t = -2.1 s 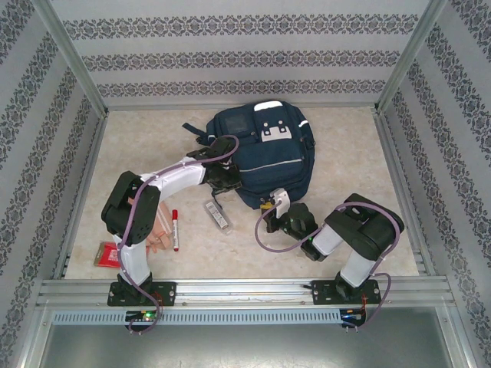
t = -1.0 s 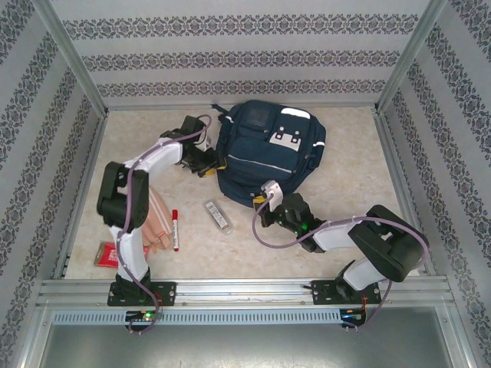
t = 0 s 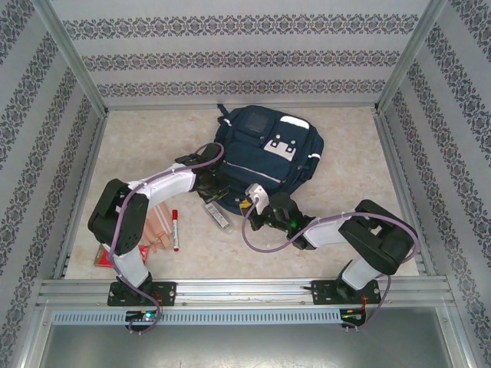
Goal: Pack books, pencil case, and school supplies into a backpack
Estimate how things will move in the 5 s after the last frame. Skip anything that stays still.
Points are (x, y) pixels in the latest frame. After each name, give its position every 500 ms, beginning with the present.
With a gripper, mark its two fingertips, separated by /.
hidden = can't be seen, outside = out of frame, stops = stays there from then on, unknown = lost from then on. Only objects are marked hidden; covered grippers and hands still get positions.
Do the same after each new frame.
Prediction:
navy blue backpack: (266, 156) (266, 152) (266, 147) (266, 145) (264, 147) (262, 148) (261, 147) (259, 144) (252, 140) (250, 143) (260, 146)
robot's left gripper: (226, 195)/(227, 194) (223, 168)/(223, 168) (203, 152)/(213, 149) (215, 183)/(228, 177) (224, 183)/(235, 174) (231, 182)/(231, 182) (227, 174)/(227, 174) (228, 169)/(228, 169) (218, 159)/(219, 159) (215, 163)/(215, 163) (243, 176)/(245, 175)
robot's right gripper: (239, 205)/(239, 205) (264, 197)/(264, 197) (264, 193)/(264, 193) (254, 192)/(254, 192) (245, 198)/(245, 198) (254, 199)/(254, 199) (274, 190)/(274, 190) (276, 181)/(276, 181) (269, 175)/(271, 175) (279, 169)/(286, 169) (296, 161)/(307, 164)

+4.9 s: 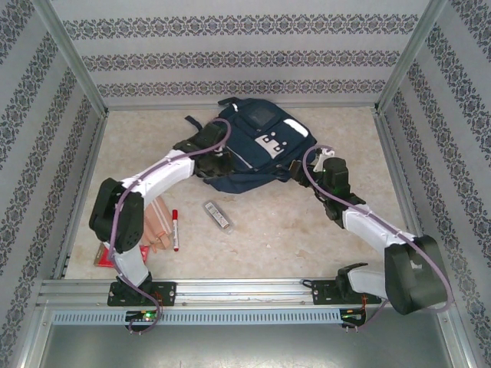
navy blue backpack: (257, 146) (270, 149) (272, 149) (275, 152) (278, 155) (279, 156) (279, 156) (279, 154) stops
robot's left gripper: (233, 171)/(233, 171) (270, 183)/(278, 181) (218, 162)/(228, 159) (227, 183)/(238, 181) (249, 189)/(259, 191) (273, 162)/(279, 174) (274, 169)/(277, 185) (276, 167)/(277, 184) (279, 167)/(278, 187) (282, 166)/(281, 186) (281, 170)/(280, 184)
robot's right gripper: (293, 162)/(303, 164) (301, 161)/(311, 167) (266, 182)/(278, 193) (275, 195)/(278, 197) (289, 202)/(295, 206) (318, 178)/(328, 189) (328, 176)/(337, 187) stops

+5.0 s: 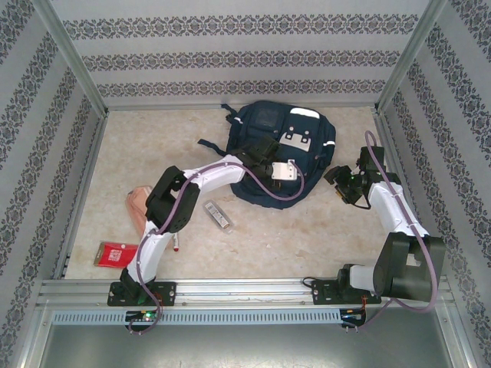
navy blue backpack: (280, 152) (278, 150) (272, 154) (266, 157) (263, 159) stops
robot's left gripper: (281, 170)/(280, 184) (277, 171)/(277, 172) (267, 170)/(267, 171) (265, 169)/(265, 169) (265, 170)/(265, 171) (263, 167)/(264, 168) stops
robot's right gripper: (327, 178)/(336, 189) (325, 175)/(336, 184) (315, 153)/(321, 161) (307, 154)/(309, 161) (305, 154)/(306, 159) (305, 151)/(306, 153) (299, 142)/(302, 146) stops

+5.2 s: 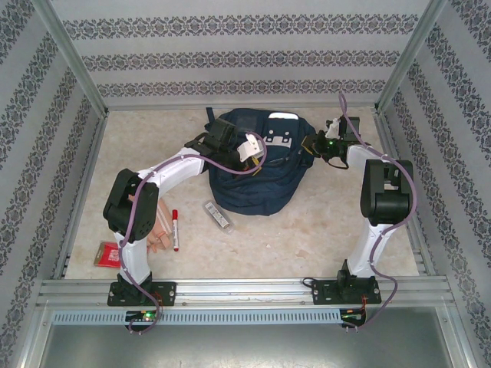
robot's left gripper: (262, 168)/(262, 168) (262, 169)/(262, 169) (262, 170)/(262, 170) (262, 166)/(262, 167) (264, 165)/(264, 165) (266, 162)/(266, 162) stops
robot's right gripper: (301, 142)/(303, 143) (300, 142)/(301, 143) (300, 143)/(300, 143) (301, 144)/(301, 144) (294, 149)/(294, 149) (264, 169)/(264, 169) (243, 177)/(247, 175) (272, 176)/(279, 177) (272, 177)/(281, 179) (267, 173)/(275, 175) (267, 176)/(269, 177)

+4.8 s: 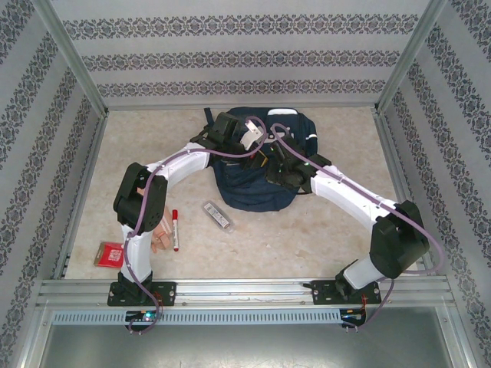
robot's left gripper: (268, 160)/(268, 160) (268, 161)/(268, 161) (266, 160)/(266, 161) (267, 159)/(268, 159) (268, 160)/(268, 160) (269, 161)/(270, 161) (253, 167)/(257, 173) (249, 183)/(256, 184) (259, 181)/(264, 182) (262, 181)/(264, 182) (255, 183)/(255, 183)
robot's right gripper: (268, 175)/(272, 176) (256, 177)/(258, 178) (241, 184)/(247, 187) (275, 182)/(283, 173) (280, 174)/(283, 160) (274, 169)/(274, 161) (273, 165)/(273, 164) (274, 162)/(274, 162) (273, 161)/(274, 161) (272, 162)/(272, 162) (276, 166)/(276, 166)

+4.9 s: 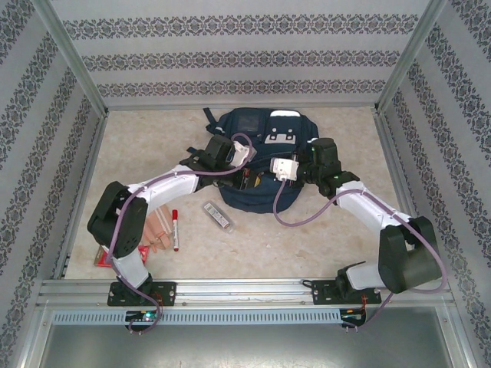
navy blue backpack: (265, 158) (267, 159) (271, 160) (275, 160) (278, 162) (278, 164) stops
robot's left gripper: (259, 182)/(259, 182) (250, 190)/(250, 190) (262, 189)/(262, 189) (238, 181)/(238, 181) (261, 186)/(261, 186) (241, 170)/(241, 170) (232, 155)/(232, 155) (222, 154)/(223, 154) (194, 151)/(205, 150) (151, 188)/(178, 181) (152, 214)/(179, 204)
robot's right gripper: (275, 166)/(275, 166) (276, 174)/(277, 166) (270, 177)/(269, 170) (276, 171)/(276, 170) (268, 180)/(268, 167) (269, 172)/(269, 171) (268, 176)/(268, 175) (265, 182)/(266, 173) (264, 169)/(282, 144) (243, 198)/(258, 190) (215, 216)/(234, 204)

